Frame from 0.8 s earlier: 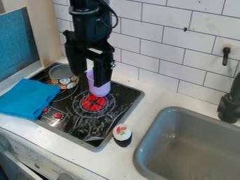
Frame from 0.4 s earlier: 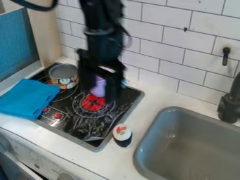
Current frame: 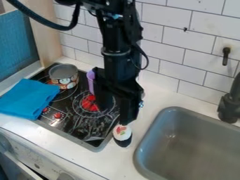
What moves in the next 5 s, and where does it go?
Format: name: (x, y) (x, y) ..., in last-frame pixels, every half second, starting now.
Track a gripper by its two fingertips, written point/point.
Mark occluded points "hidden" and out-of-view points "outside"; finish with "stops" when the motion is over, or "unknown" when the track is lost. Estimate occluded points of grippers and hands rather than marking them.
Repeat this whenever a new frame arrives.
toy sushi roll: (122, 136) (123, 136) (124, 137) (127, 132) (140, 104) (146, 88) (151, 93) (152, 95) (151, 96) stops
black robot gripper: (103, 110)/(126, 124) (108, 119)/(126, 132) (112, 127)/(127, 140) (119, 128)/(131, 141) (132, 101)/(144, 113) (137, 87)/(149, 97) (144, 91)/(155, 100) (145, 92)/(156, 102) (142, 90)/(157, 100) (114, 89)/(134, 99) (67, 91)/(89, 102)

